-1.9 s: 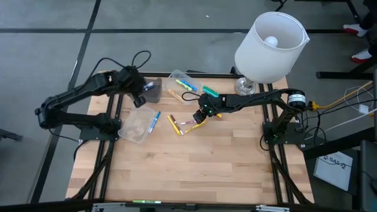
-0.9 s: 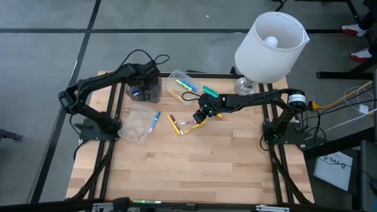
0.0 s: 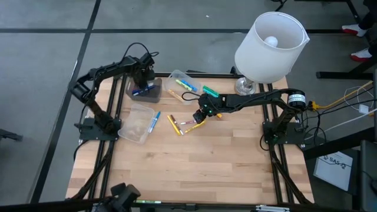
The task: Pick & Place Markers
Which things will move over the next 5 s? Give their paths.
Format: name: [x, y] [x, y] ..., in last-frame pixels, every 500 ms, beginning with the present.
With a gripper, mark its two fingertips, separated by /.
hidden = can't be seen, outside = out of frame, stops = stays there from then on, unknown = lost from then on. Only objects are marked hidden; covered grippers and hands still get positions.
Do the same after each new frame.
thin yellow marker: [195, 127] [195, 127] [195, 127] [195, 127] [195, 127] [195, 127] [195, 127] [197, 129] [198, 131] [199, 132] [200, 133]
robot's left gripper: [144, 87]/[144, 88] [143, 87]/[144, 89] [144, 83]/[145, 85] [148, 76]/[149, 77] [155, 79]/[155, 81] [167, 86]/[167, 88] [172, 96]/[173, 98] [177, 106]/[178, 107] stops
robot's right gripper: [197, 113]/[202, 109] [197, 113]/[202, 109] [197, 113]/[202, 109] [194, 112]/[199, 108] [189, 114]/[194, 109] [189, 118]/[192, 112] [190, 119]/[192, 112] [194, 122]/[195, 115] [195, 125]/[196, 117] [196, 123]/[197, 119] [195, 123]/[196, 122]

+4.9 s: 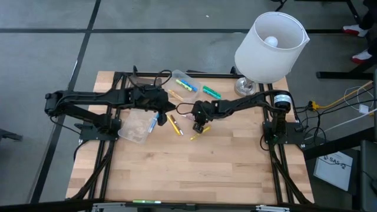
red and white marker: [190, 118] [184, 121] [173, 117] [173, 105] [173, 92] [173, 82] [173, 79] [171, 81] [170, 84] stops
robot's left gripper: [176, 107]/[176, 108] [168, 94]/[168, 95] [158, 83]/[159, 85] [157, 81]/[158, 82] [157, 79]/[157, 81] [153, 77]/[155, 80] [161, 78]/[164, 81] [171, 80]/[173, 85] [171, 79]/[172, 82] stops
robot's right gripper: [196, 122]/[196, 121] [189, 124]/[190, 123] [178, 119]/[179, 118] [175, 112]/[176, 111] [175, 98]/[176, 97] [175, 86]/[175, 85] [174, 81]/[175, 80] [172, 86]/[173, 85] [171, 88]/[172, 87] [171, 89]/[172, 87] [172, 93]/[174, 90]

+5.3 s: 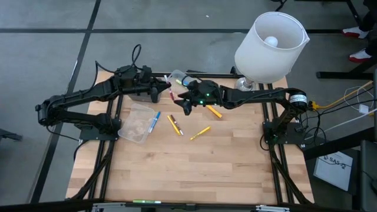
red and white marker: [169, 88] [168, 90] [161, 87] [153, 84] [148, 82] [144, 81] [140, 79] [141, 80] [144, 83] [145, 86] [146, 90]
robot's left gripper: [171, 84]/[171, 84] [170, 87]/[170, 87] [164, 84]/[164, 85] [157, 79]/[158, 80] [150, 77]/[150, 78] [145, 73]/[146, 73] [144, 68]/[145, 68] [147, 70]/[148, 71] [149, 73]/[149, 74] [147, 81]/[148, 82] [150, 83]/[151, 84]
robot's right gripper: [174, 101]/[178, 96] [182, 108]/[186, 103] [186, 111]/[191, 105] stops

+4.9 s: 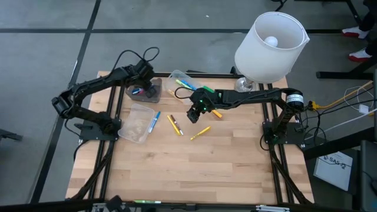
robot's left gripper: [150, 83]/[150, 84] [151, 84]/[151, 85] [148, 90]/[148, 91] [147, 88]/[148, 92] [149, 82]/[151, 86] [148, 71]/[151, 75] [151, 67]/[154, 72] [155, 84]/[157, 88] [157, 96]/[159, 100] [156, 103]/[158, 107] [156, 107]/[157, 111]
robot's right gripper: [187, 112]/[192, 107] [188, 112]/[192, 107] [188, 112]/[192, 106] [188, 112]/[192, 106] [188, 112]/[192, 106] [188, 112]/[192, 106] [188, 112]/[192, 106] [187, 118]/[191, 112] [195, 128]/[195, 120] [198, 135]/[196, 127] [202, 137]/[199, 130]

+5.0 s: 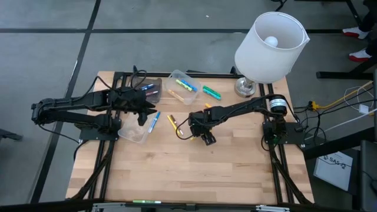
thin yellow marker: [200, 133] [201, 133] [195, 134] [186, 131] [176, 120] [166, 105] [161, 96] stops
robot's left gripper: [156, 107]/[157, 111] [156, 107]/[157, 111] [155, 105]/[157, 109] [156, 103]/[157, 107] [157, 93]/[159, 97] [156, 88]/[159, 92] [158, 90]/[160, 92] [162, 89]/[164, 92] [162, 85]/[164, 88] [163, 89]/[165, 92] [160, 88]/[160, 89]
robot's right gripper: [202, 137]/[199, 130] [201, 134]/[201, 133] [196, 135]/[196, 135] [185, 133]/[185, 132] [175, 118]/[175, 118] [162, 103]/[162, 102] [160, 95]/[160, 94] [160, 93]/[160, 93] [159, 98]/[159, 97] [159, 95]/[160, 95] [160, 94]/[160, 94]

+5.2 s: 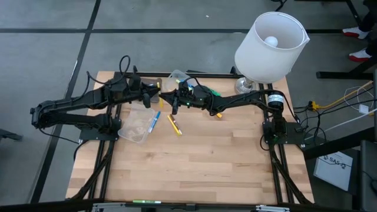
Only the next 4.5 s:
thin yellow marker: [160, 95] [160, 96] [160, 97] [159, 99] [155, 105] [147, 108] [140, 114] [138, 117] [138, 118] [137, 122]
robot's left gripper: [160, 87]/[161, 89] [160, 88]/[161, 89] [161, 89]/[161, 89] [160, 92]/[160, 93] [157, 99]/[158, 100] [149, 104]/[149, 104] [143, 109]/[143, 109] [143, 112]/[143, 112] [143, 112]/[143, 112] [142, 116]/[143, 116]
robot's right gripper: [160, 94]/[160, 94] [160, 94]/[160, 94] [160, 97]/[161, 95] [161, 110]/[163, 105] [163, 115]/[165, 111] [169, 123]/[171, 118] stops

